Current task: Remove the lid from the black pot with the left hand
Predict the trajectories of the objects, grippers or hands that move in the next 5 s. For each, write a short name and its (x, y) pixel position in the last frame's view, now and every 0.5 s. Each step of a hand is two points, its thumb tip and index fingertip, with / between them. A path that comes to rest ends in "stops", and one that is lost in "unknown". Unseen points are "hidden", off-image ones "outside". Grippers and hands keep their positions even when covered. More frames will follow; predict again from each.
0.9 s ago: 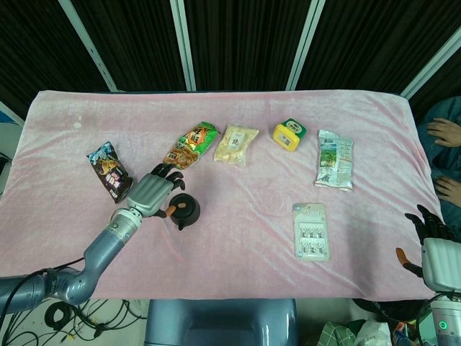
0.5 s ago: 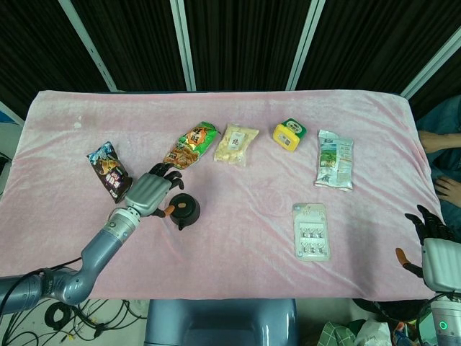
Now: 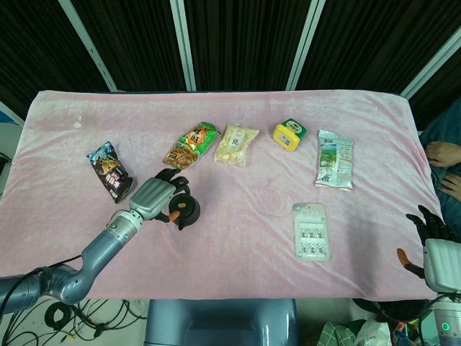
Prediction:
round black pot lid with wooden knob: (182, 205) (182, 205) (182, 205) (182, 205) (183, 205) (181, 204) (184, 197) (150, 190) (151, 185) (154, 188) (155, 190)
left robot hand: (178, 213)/(188, 195) (177, 210)/(184, 195) (179, 212)/(185, 199) (179, 210)/(184, 201) (181, 208)/(184, 201) (179, 206)/(182, 199) (181, 199)/(184, 192) (148, 191)/(151, 183) (149, 187)/(151, 180) (154, 189)/(157, 177) (151, 192)/(159, 156)
human hand (upper in image) on the left: (432, 143)/(426, 150) (438, 154)/(432, 162) (455, 140)/(448, 146) stops
human hand (lower in image) on the right: (447, 174)/(440, 180) (458, 180)/(456, 185) (449, 178)/(450, 186) (454, 179)/(450, 184) stops

